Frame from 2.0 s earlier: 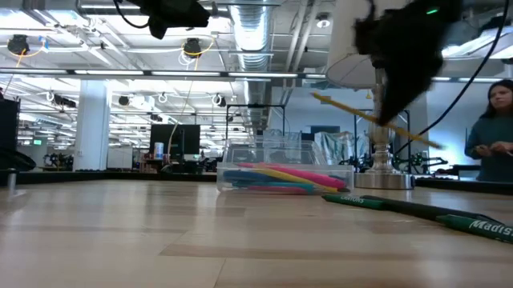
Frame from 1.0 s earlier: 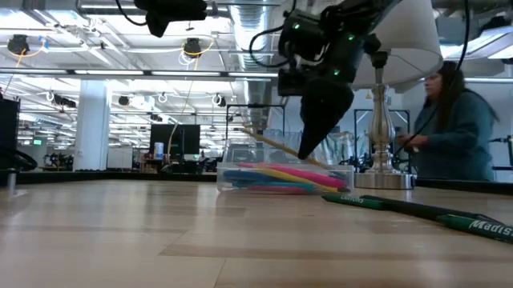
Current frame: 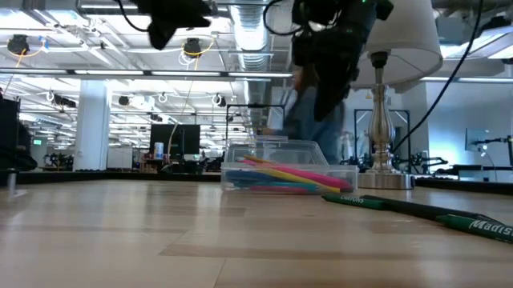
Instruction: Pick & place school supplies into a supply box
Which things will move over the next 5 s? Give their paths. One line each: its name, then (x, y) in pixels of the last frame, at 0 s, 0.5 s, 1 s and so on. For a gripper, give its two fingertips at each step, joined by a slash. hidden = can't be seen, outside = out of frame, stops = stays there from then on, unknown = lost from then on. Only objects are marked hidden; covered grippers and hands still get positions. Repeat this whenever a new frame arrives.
green crayon: (354, 201) (354, 201) (354, 201) (354, 201) (356, 201) (357, 202) (359, 202) (342, 202) (309, 202) (270, 202) (271, 195)
robot's left gripper: (211, 23)/(211, 13) (260, 59)/(260, 49) (331, 100)/(330, 97) (349, 154)/(344, 155) (354, 180)/(347, 183) (357, 202)/(351, 207) (332, 215)/(328, 217) (311, 229)/(311, 230) (269, 230)/(270, 230) (239, 214)/(238, 215) (241, 207)/(241, 208)
robot's right gripper: (316, 118)/(316, 122) (367, 89)/(366, 95) (439, 78)/(436, 88) (468, 69)/(463, 80) (495, 70)/(490, 81) (489, 68)/(484, 79) (484, 68)/(480, 79) stops

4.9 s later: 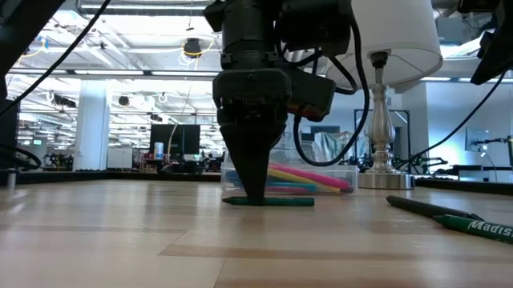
green crayon: (269, 202) (279, 171) (289, 140) (289, 178) stops
robot's left gripper: (239, 212)/(239, 213) (265, 158)/(265, 158) (281, 142)/(281, 143) (284, 143)/(283, 145) (273, 107)/(274, 104) outside outside outside outside outside (162, 10)/(158, 0)
robot's right gripper: (482, 72)/(477, 81) (482, 72)/(477, 81) (474, 66)/(470, 76) (470, 63)/(466, 73) (466, 72)/(464, 82) (452, 60)/(448, 78) (383, 46)/(388, 65) (365, 43)/(371, 61) (385, 19)/(389, 41) (377, 32)/(384, 52) (365, 86)/(371, 95)

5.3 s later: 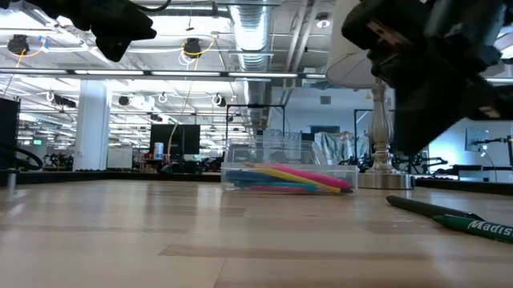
black pen: (435, 211) (435, 211) (435, 211) (436, 211) (438, 211) (448, 209) (446, 208) (445, 207) (390, 176) (317, 141) (292, 134)
robot's left gripper: (156, 32)/(153, 23) (154, 37)/(150, 29) (150, 45)/(147, 37) (150, 45)/(147, 36) (147, 52)/(144, 44) (147, 54)/(144, 46) (150, 56)/(149, 48) (153, 59)/(155, 51) stops
robot's right gripper: (394, 148)/(400, 152) (388, 175)/(402, 181) (400, 181)/(442, 192) (403, 199)/(434, 204) (436, 227)/(458, 229) (457, 228)/(458, 228) (457, 227)/(456, 226) (432, 222)/(432, 222) (378, 187)/(378, 187) (306, 127)/(306, 127) (290, 136)/(290, 136)

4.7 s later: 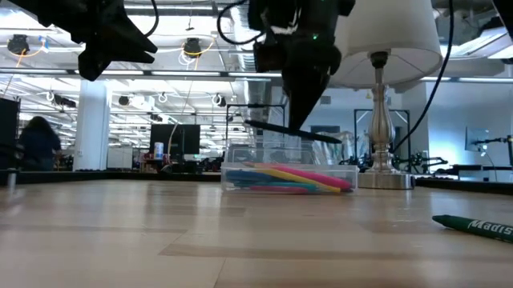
black pen: (293, 132) (294, 144) (305, 179) stops
robot's left gripper: (155, 60)/(157, 52) (155, 60)/(157, 51) (158, 56)/(159, 47) (191, 24)/(189, 12) outside (355, 14)/(351, 2) (396, 111)/(390, 109) (467, 142)/(461, 143) (472, 142)/(465, 144) (487, 148)/(476, 152) outside
robot's right gripper: (293, 132)/(293, 132) (289, 136)/(290, 137) (290, 121)/(292, 125) (301, 37)/(301, 44) (356, 19)/(355, 30) (393, 15)/(389, 29) outside/(408, 3) outside outside outside/(420, 7) outside/(423, 11)

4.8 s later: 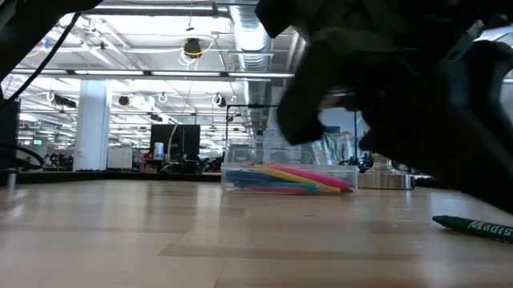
green Madisi crayon: (484, 229) (496, 223) (506, 217) (511, 210) hidden hidden hidden hidden hidden hidden hidden
robot's left gripper: outside outside outside (477, 115)/(486, 112) (382, 61)/(386, 56) (345, 39)/(350, 36) (327, 24)/(332, 21) (321, 5)/(327, 2) outside outside outside
robot's right gripper: outside/(422, 12) outside/(423, 13) outside/(423, 13) outside/(445, 19) (511, 109)/(510, 122) outside outside outside outside outside outside

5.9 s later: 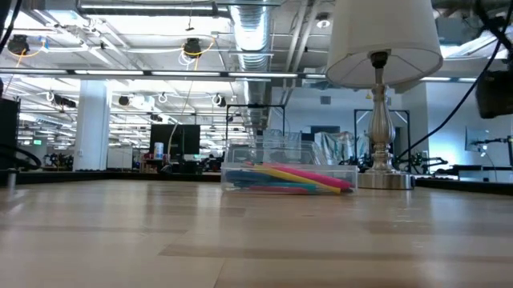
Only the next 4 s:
yellow pencil: (292, 174) (292, 174) (292, 174) (292, 174) (292, 174) (294, 174) (298, 174) (319, 177) (324, 178)
black pen: (305, 179) (305, 179) (305, 179) (305, 179) (305, 179) (306, 179) (309, 179) (336, 182) (345, 184)
green Madisi crayon: hidden (500, 196) (442, 176) (348, 134) (310, 147) (301, 165) (305, 172) (324, 174) (327, 173)
clear plastic supply box: (289, 167) (289, 167) (289, 167) (289, 167) (289, 167) (291, 167) (293, 168) (315, 169) (320, 170)
robot's left gripper: outside outside (245, 46)/(247, 42) (213, 101)/(216, 99) (200, 117)/(203, 116) (193, 123)/(197, 123) (194, 123)/(197, 122) (195, 125)/(199, 123) (231, 152)/(234, 147)
robot's right gripper: outside (495, 198)/(495, 198) (426, 181)/(426, 181) (329, 116)/(329, 116) (298, 149)/(298, 149) (298, 172)/(299, 173) (305, 170)/(305, 172) (334, 175)/(332, 177) (342, 175)/(338, 177)

